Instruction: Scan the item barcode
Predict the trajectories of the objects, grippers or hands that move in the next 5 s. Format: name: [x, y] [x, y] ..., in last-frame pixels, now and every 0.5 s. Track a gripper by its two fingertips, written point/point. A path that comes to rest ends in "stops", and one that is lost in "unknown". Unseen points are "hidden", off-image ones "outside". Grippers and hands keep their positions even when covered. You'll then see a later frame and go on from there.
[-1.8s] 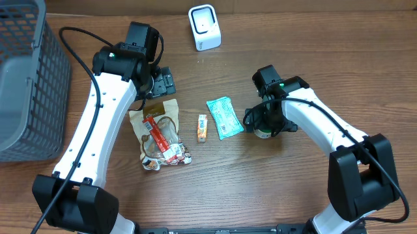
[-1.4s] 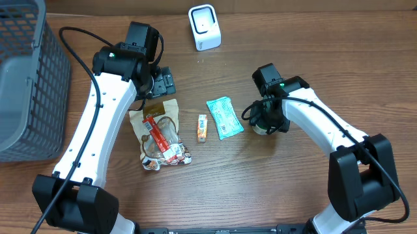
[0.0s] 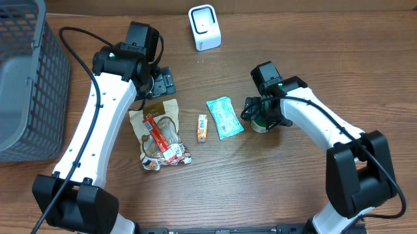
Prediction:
small jar with green lid: [262, 122] [262, 122] [262, 122] [263, 124] [266, 124] [266, 113] [264, 117] [264, 122] [264, 122] [264, 122] [264, 114]
robot's right gripper: [251, 116]/[279, 119] [250, 117]/[276, 119] [252, 119]/[276, 121] [253, 123]/[276, 125] [258, 126]/[278, 127] [256, 111]/[277, 111] [254, 116]/[274, 116] [255, 124]/[274, 123] [253, 122]/[275, 120] [254, 125]/[276, 122] [257, 124]/[276, 122]

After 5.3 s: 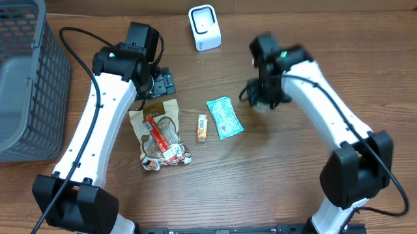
small jar with green lid: [264, 101] [249, 66] [233, 30] [219, 7] [211, 5] [209, 4] [208, 4] [207, 5] [206, 6] [231, 5] [295, 31]
robot's right gripper: [254, 100]/[276, 97] [252, 53]/[277, 51] [227, 22]/[249, 20] [211, 9]/[230, 7] outside [202, 0]/[218, 3] outside [199, 2]/[214, 5] [197, 6]/[213, 9] outside/[230, 2] [303, 37]/[321, 48]

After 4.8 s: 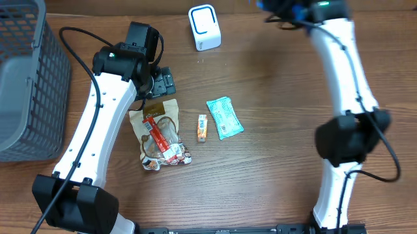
small jar with green lid: [267, 2] [336, 75] [334, 98] [330, 110] stops
teal wipes packet: [225, 118] [225, 118] [225, 118] [225, 118] [225, 118] [225, 118] [233, 117] [250, 116] [253, 116] stops
robot's right gripper: [269, 2]/[287, 11] [331, 74]/[347, 87] [319, 104]/[341, 121] [332, 74]/[357, 91] [281, 63]/[308, 74] [218, 101]/[244, 99] [224, 115]/[252, 111] [248, 111]/[277, 113] [263, 92]/[283, 94] [264, 97]/[277, 99] [260, 106]/[271, 107]

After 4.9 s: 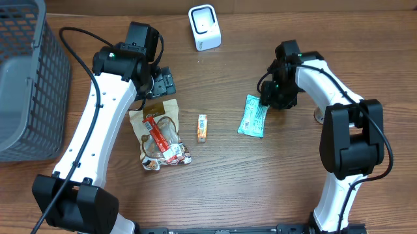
teal wipes packet: [253, 116] [257, 107] [258, 100] [252, 98] [237, 89] [225, 81] [220, 81] [214, 87] [211, 95] [213, 97] [214, 99]
robot's left gripper: [130, 97]/[164, 87] [130, 97]/[164, 87] [130, 97]/[164, 87] [136, 94]/[170, 83] [186, 92]/[214, 87] [202, 91]/[225, 90] [209, 89]/[219, 89] [211, 96]/[211, 96] [204, 99]/[204, 99] [208, 104]/[208, 104] [209, 105]/[209, 105]
robot's right gripper: [261, 106]/[273, 107] [264, 107]/[265, 107] [268, 89]/[269, 89] [264, 87]/[264, 87] [244, 75]/[244, 75] [234, 69]/[234, 69] [226, 70]/[226, 70] [223, 66]/[231, 72] [230, 79]/[233, 80] [226, 82]/[225, 82] [218, 87]/[218, 87]

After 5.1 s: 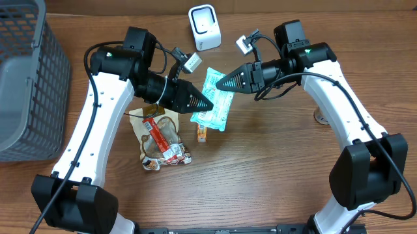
teal wipes packet: [214, 99] [214, 99] [214, 99] [218, 91] [223, 47] hidden hidden hidden [202, 19] [203, 23] [203, 8]
robot's left gripper: [208, 105]/[208, 105] [207, 103]/[207, 103] [195, 96]/[201, 98] [130, 81]/[162, 80] [74, 77]/[108, 64] stops
robot's right gripper: [218, 87]/[218, 87] [218, 87]/[218, 87] [219, 88]/[219, 87] [221, 82]/[221, 82] [228, 29]/[230, 29] outside outside [195, 14]/[195, 13] [195, 24]/[195, 23] [194, 28]/[194, 28] [223, 7]/[223, 6]

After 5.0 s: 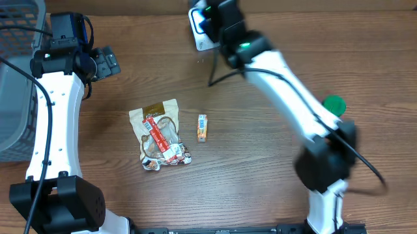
teal wipes packet: [203, 8] [278, 84] [302, 116] [289, 119] stops
small orange pack: [202, 128] [202, 128] [202, 128] [202, 128] [202, 128] [202, 128] hidden hidden [214, 124] [214, 124] hidden
robot's right gripper: [223, 7]/[223, 6] [295, 79]/[296, 79] [302, 103]/[315, 102] [282, 96]/[299, 98] [235, 98]/[251, 99] [182, 120]/[203, 114] [171, 130]/[188, 124] [196, 125]/[214, 121] [232, 113]/[251, 112] [204, 118]/[218, 117] [200, 124]/[212, 121]

